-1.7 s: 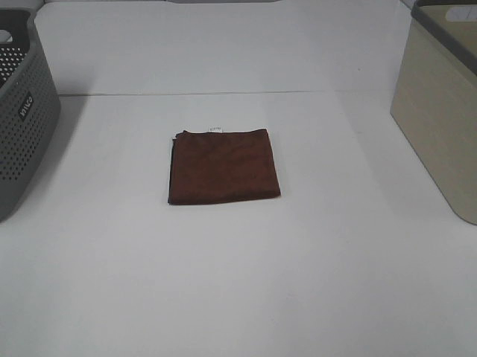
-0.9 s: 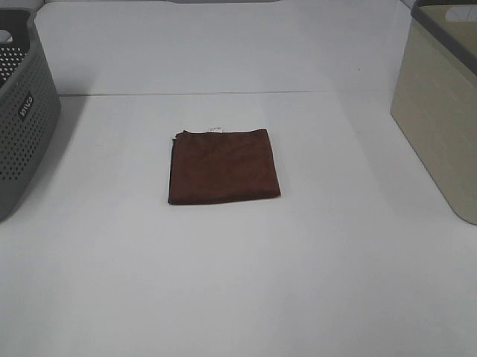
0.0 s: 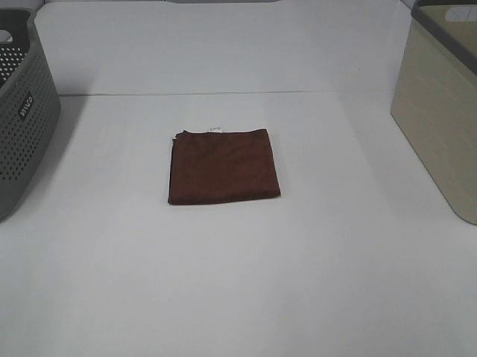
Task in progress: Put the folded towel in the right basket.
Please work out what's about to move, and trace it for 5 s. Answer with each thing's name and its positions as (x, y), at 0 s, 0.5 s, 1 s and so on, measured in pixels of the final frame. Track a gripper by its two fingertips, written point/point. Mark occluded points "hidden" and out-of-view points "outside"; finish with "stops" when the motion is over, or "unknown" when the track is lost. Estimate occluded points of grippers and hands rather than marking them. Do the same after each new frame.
black robot gripper: outside outside outside outside outside outside (408, 137)/(465, 149) (364, 142)/(418, 154) (292, 151)/(338, 164) (245, 161)/(287, 175) (238, 168)/(279, 179)

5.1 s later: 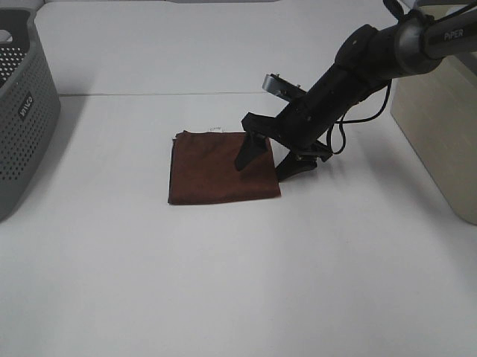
folded brown towel: (224, 167) (214, 167) (229, 160) (293, 136) (364, 71) (424, 13) hidden (474, 40) hidden hidden hidden
black robot gripper: (238, 169)/(279, 179) (248, 180)/(258, 180) (258, 149)/(263, 149) (300, 105)/(304, 105) (380, 39)/(385, 39) outside outside outside outside outside outside

